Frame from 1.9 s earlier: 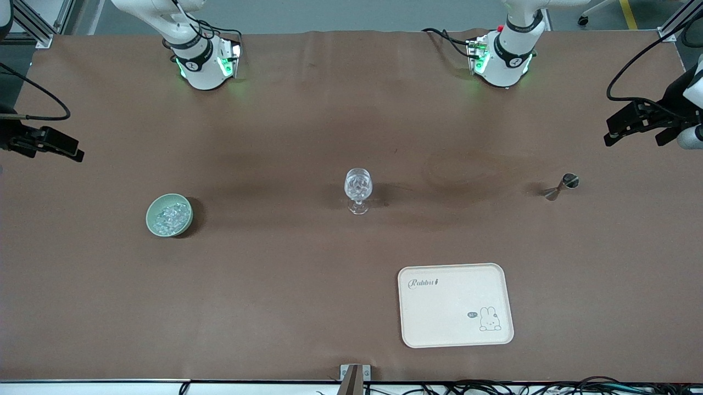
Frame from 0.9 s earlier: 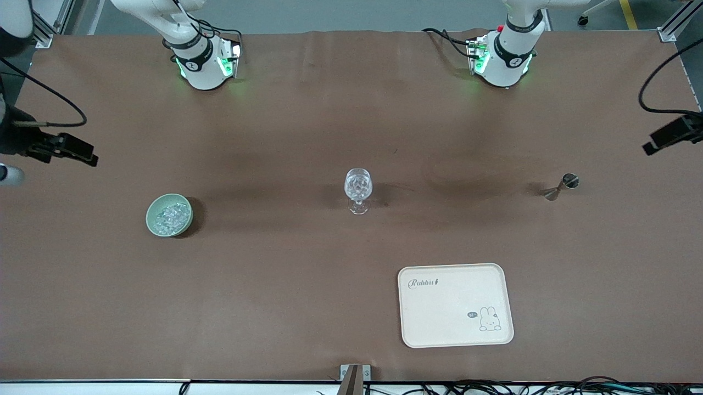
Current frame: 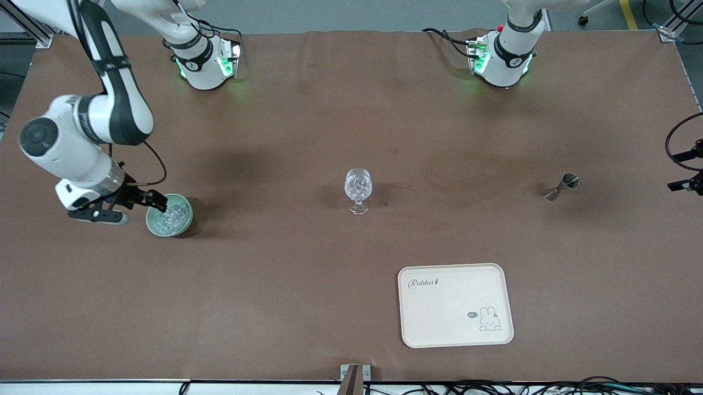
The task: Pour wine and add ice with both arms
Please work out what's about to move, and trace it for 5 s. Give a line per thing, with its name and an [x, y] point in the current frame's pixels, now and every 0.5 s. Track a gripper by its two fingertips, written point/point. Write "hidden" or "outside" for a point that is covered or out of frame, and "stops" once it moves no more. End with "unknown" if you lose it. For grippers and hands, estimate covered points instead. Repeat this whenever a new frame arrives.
steel jigger: [562, 187] [562, 187] [562, 187] [562, 187] [562, 187] [562, 187] [562, 187] [562, 187] [561, 182] [556, 182] [512, 185]
clear ice cube: [172, 216] [172, 216] [172, 216] [172, 216] [172, 216] [166, 214] [131, 204] [80, 161] [68, 150] stops
robot's left gripper: [670, 187]/[673, 161] [636, 196]/[632, 169] [604, 198]/[597, 172] [575, 199]/[567, 177] [566, 196]/[558, 178] [564, 197]/[556, 180] [560, 199]/[552, 182] [556, 194]/[554, 187] [556, 189]/[553, 183] [552, 190]/[550, 183] [506, 193]/[504, 185]
robot's right gripper: [131, 206]/[162, 209] [145, 214]/[172, 217] [154, 215]/[172, 217] [160, 214]/[174, 216] [161, 214]/[173, 216] [162, 215]/[170, 216] [119, 204]/[129, 206] [68, 163]/[80, 165] [54, 154]/[67, 155] stops

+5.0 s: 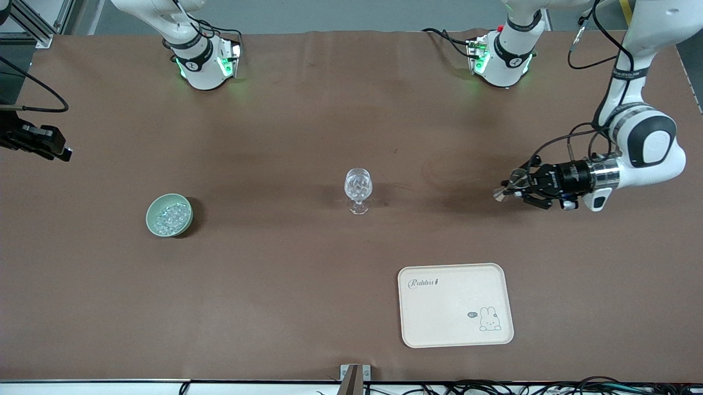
steel jigger: [510, 185] [465, 175] [417, 170] [391, 175] [381, 178] [377, 178] [373, 176] [371, 176] [371, 176] [372, 175] [378, 174]
robot's left gripper: [504, 192]/[502, 185] [460, 182]/[459, 174] [407, 179]/[407, 171] [389, 185]/[389, 178] [382, 190]/[382, 183] [380, 192]/[381, 185] [377, 187]/[379, 180] stops

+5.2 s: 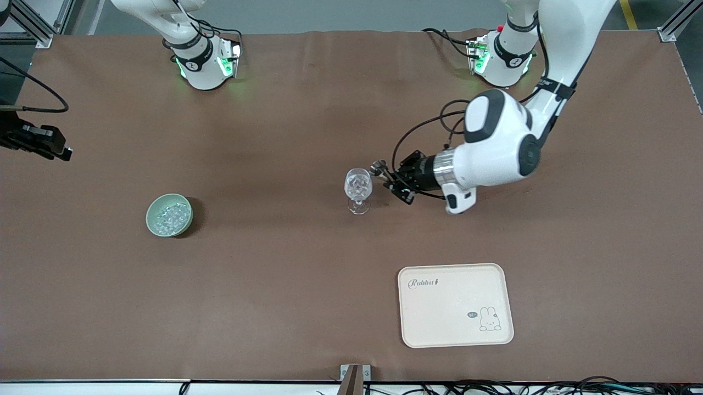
steel jigger: [383, 173] [436, 208] [475, 254] [478, 282] [476, 306] [479, 310] [480, 309] stops
clear ice cube: [69, 151] [98, 153] [197, 153] [297, 164] [356, 175] [361, 181] stops
robot's left gripper: [385, 185]/[387, 178] [429, 215]/[429, 207] [470, 262]/[467, 254] [473, 291]/[468, 283] [470, 315]/[466, 308] [474, 318]/[469, 312] [477, 317]/[471, 310] [484, 316]/[475, 306] [497, 320]/[474, 294] [506, 312]/[488, 280] [519, 293]/[513, 260]
robot's right gripper: [56, 155]/[69, 156] [82, 157]/[95, 157] [182, 155]/[194, 156] [286, 168]/[297, 169] [341, 176]/[352, 177] [355, 173]/[365, 174] [358, 170]/[368, 171] [357, 171]/[367, 172] [352, 169]/[372, 172] [318, 184]/[355, 191] [189, 181]/[230, 197]

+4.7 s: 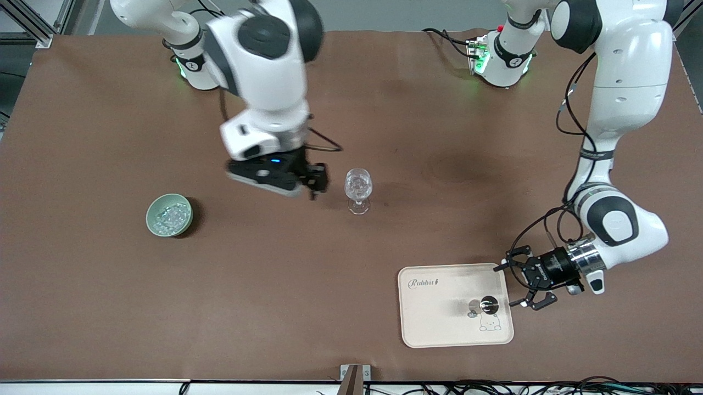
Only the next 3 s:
robot's left gripper: [509, 305]/[494, 273] [527, 295]/[527, 263] [582, 311]/[573, 277] [608, 254]/[628, 236] [611, 169]/[653, 165] [610, 120]/[658, 122] [592, 133]/[643, 136]
robot's right gripper: [276, 185]/[315, 196] [135, 180]/[178, 196] [26, 143]/[70, 154] [35, 142]/[80, 150] [33, 143]/[79, 148] [28, 144]/[75, 149] [25, 144]/[71, 150]

